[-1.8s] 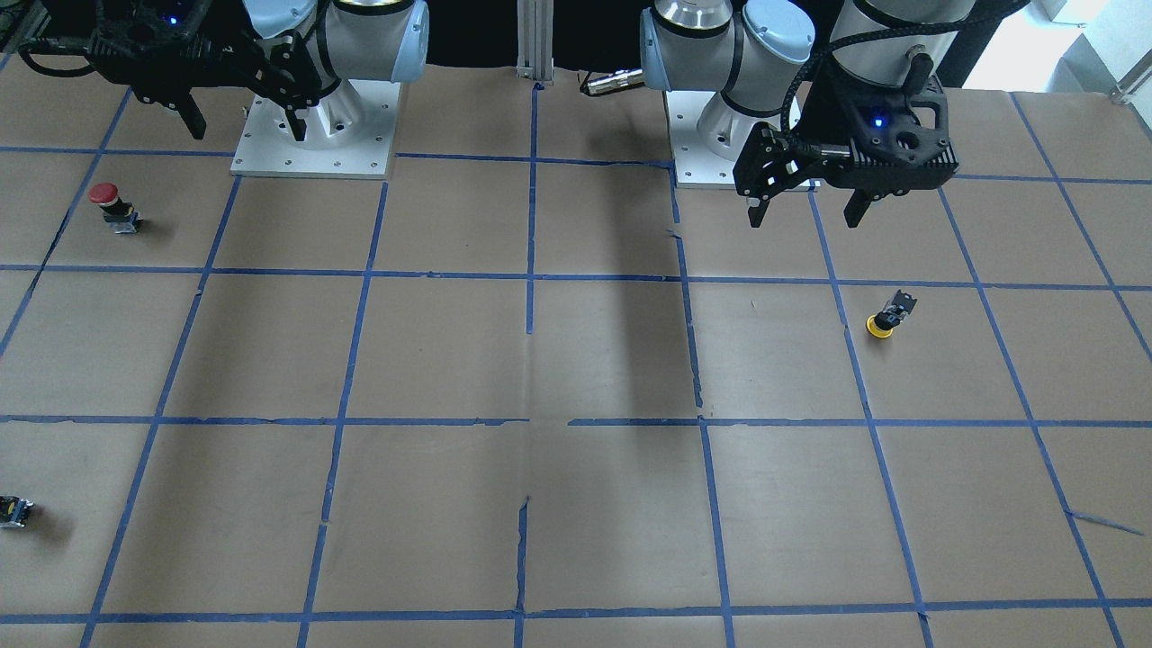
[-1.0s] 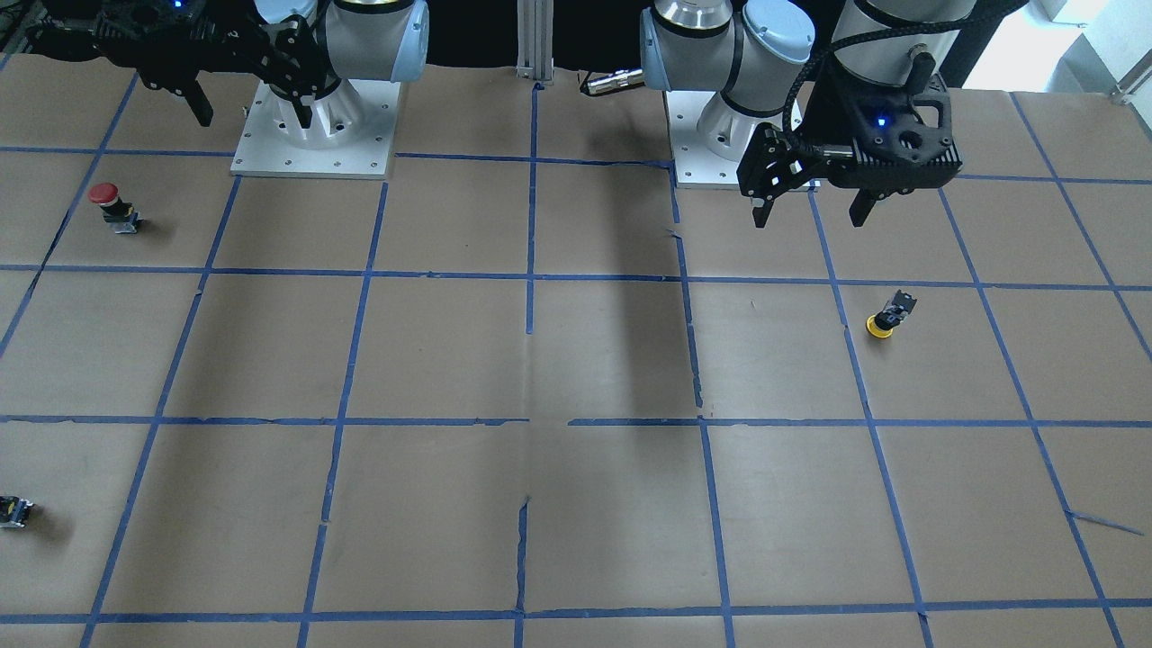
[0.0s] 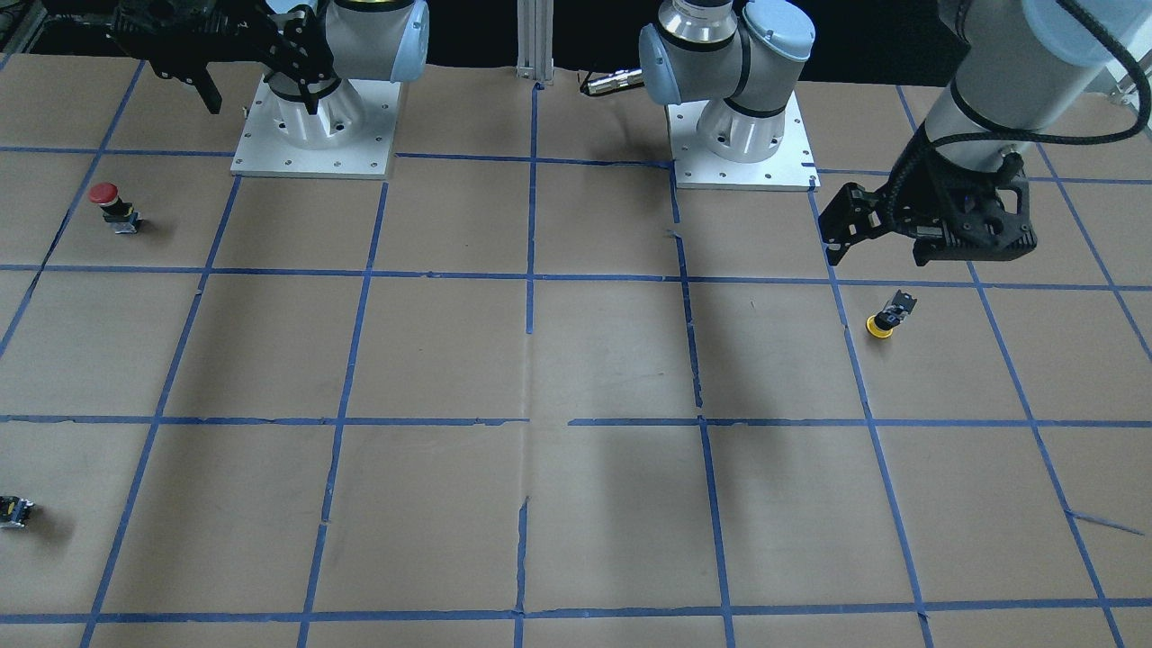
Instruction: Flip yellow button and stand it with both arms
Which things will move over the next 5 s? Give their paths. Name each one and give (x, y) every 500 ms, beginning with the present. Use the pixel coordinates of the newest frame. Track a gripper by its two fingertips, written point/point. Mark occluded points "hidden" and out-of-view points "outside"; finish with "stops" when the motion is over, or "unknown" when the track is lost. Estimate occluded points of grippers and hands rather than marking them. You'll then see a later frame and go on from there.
yellow button: (891, 315) (891, 315) (891, 315) (891, 315) (891, 315) (891, 315) (891, 315) (892, 317) (867, 315) (773, 302) (660, 259)
robot's left gripper: (912, 259)/(833, 259) (947, 285)/(875, 270) (955, 313)/(891, 287) (944, 315)/(889, 282) (925, 314)/(875, 278) (926, 320)/(878, 284) (916, 319)/(879, 291) (905, 315)/(888, 302) (901, 318)/(883, 305) (813, 306)/(795, 291) (681, 255)/(662, 238)
robot's right gripper: (309, 108)/(220, 107) (311, 102)/(223, 101) (313, 100)/(228, 98) (297, 111)/(204, 110) (286, 152)/(191, 151) (294, 159)/(202, 158) (296, 156)/(204, 155) (297, 161)/(206, 161) (297, 160)/(206, 159) (297, 160)/(207, 157) (338, 172)/(269, 151)

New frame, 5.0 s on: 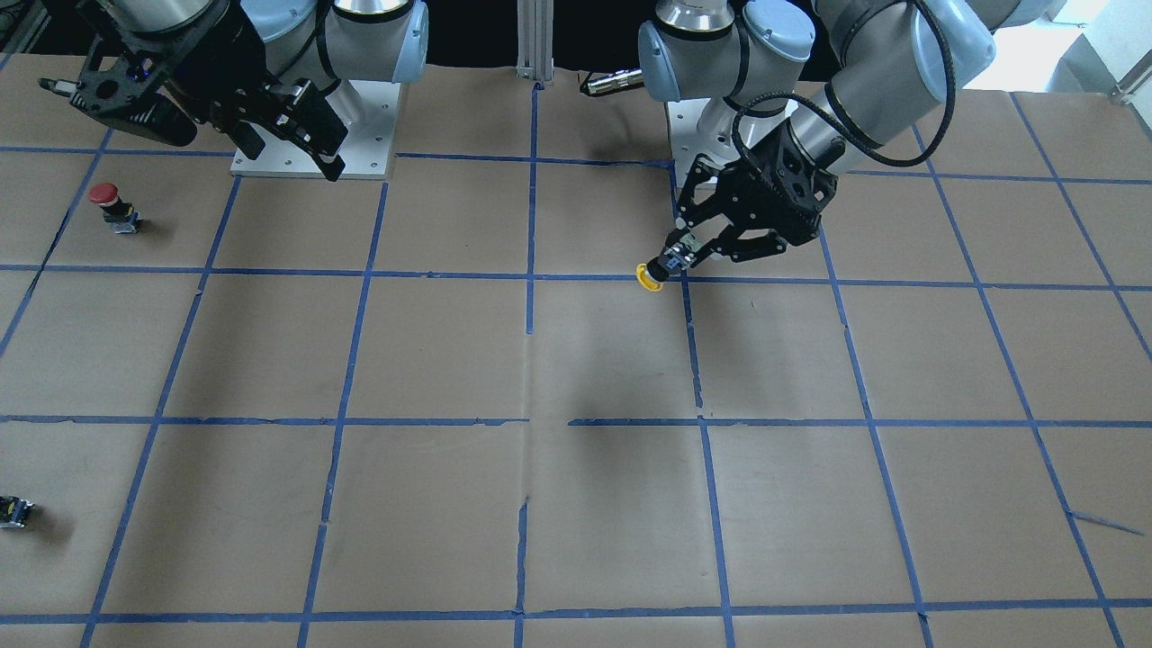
yellow button: (666, 265) (581, 178) (509, 92) (498, 68) (487, 45) (486, 39) (486, 35) (486, 32) (486, 32) (478, 40) (435, 73)
robot's left gripper: (688, 260)/(669, 243) (605, 175)/(588, 153) (541, 98)/(530, 70) (522, 65)/(514, 33) (519, 53)/(511, 18) (518, 51)/(511, 16) (518, 49)/(511, 14) (518, 48)/(511, 12) (518, 47)/(511, 11) (531, 68)/outside (554, 108)/(525, 21)
robot's right gripper: (335, 171)/(264, 152) (363, 178)/(333, 144) (380, 144)/(370, 102) (405, 103)/(398, 68) (450, 86)/(434, 51) (455, 73)/(440, 39) (458, 64)/(445, 32) (465, 62)/(456, 38) (466, 59)/(461, 44) (465, 60)/(459, 45) (429, 96)/(421, 83)

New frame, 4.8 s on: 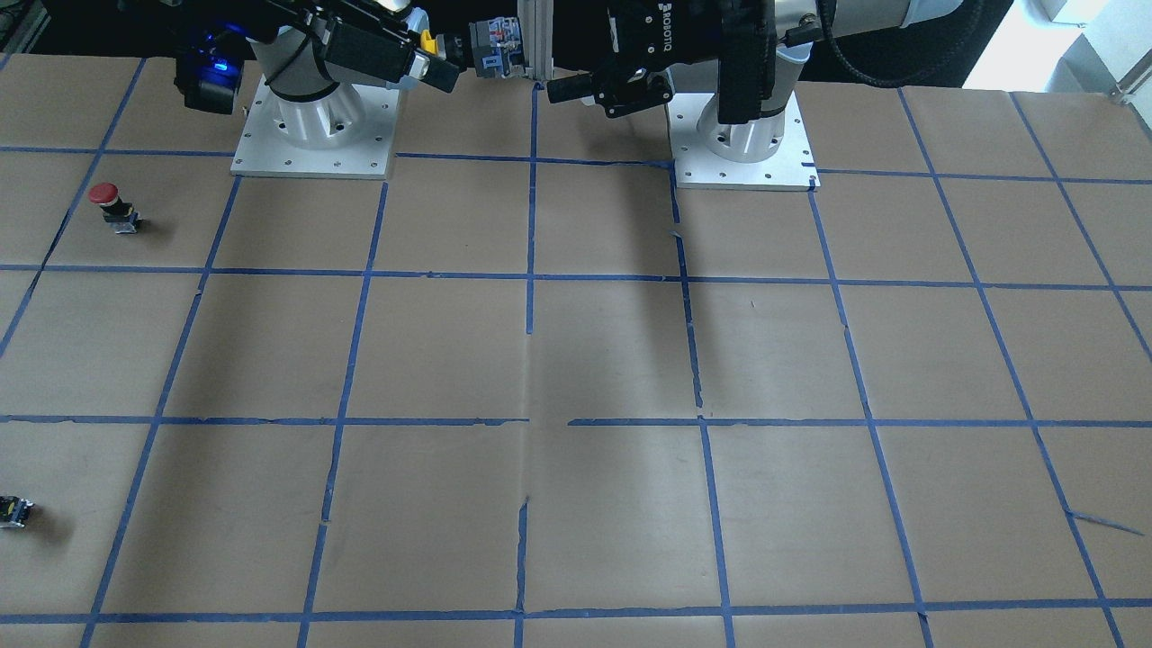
yellow button: (473, 45) (363, 125) (252, 204) (166, 261) (104, 296) (82, 319) (66, 340) (54, 358) (63, 351) (62, 346) (62, 342)
robot's left gripper: (545, 90)/outside (581, 146)/(540, 78) (645, 202)/(590, 163) (732, 240)/(662, 221) (809, 234)/(729, 230) (820, 228)/(738, 226) stops
robot's right gripper: (452, 75)/(445, 60) (350, 144)/(336, 134) (234, 209)/(210, 202) (151, 280)/(120, 275) (95, 312)/(60, 309) (54, 363)/(17, 361) (48, 370)/(14, 370) (56, 363)/(23, 363) (67, 356)/(35, 355) (59, 350)/(27, 348) (65, 349)/(23, 346)

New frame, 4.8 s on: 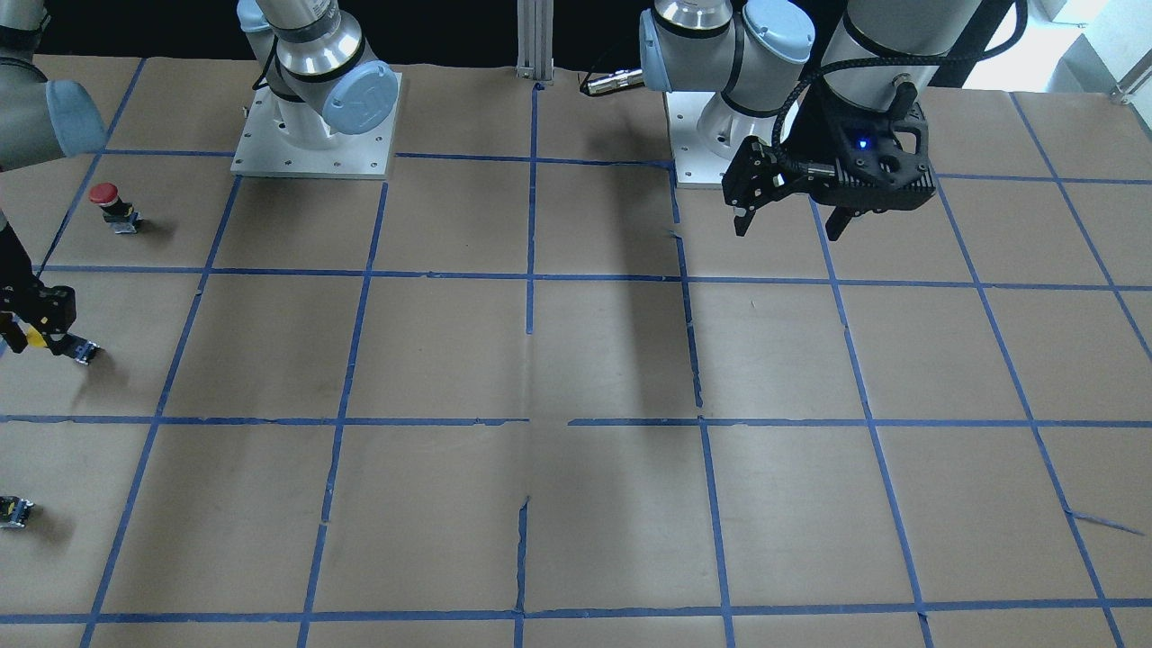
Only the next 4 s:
robot's right gripper: (61, 349)/(27, 348) (67, 347)/(17, 344) (49, 346)/outside (24, 319)/outside (120, 245)/(45, 239) (228, 169)/(146, 158) (279, 157)/(192, 145) (296, 176)/(210, 161) (292, 172)/(206, 156)

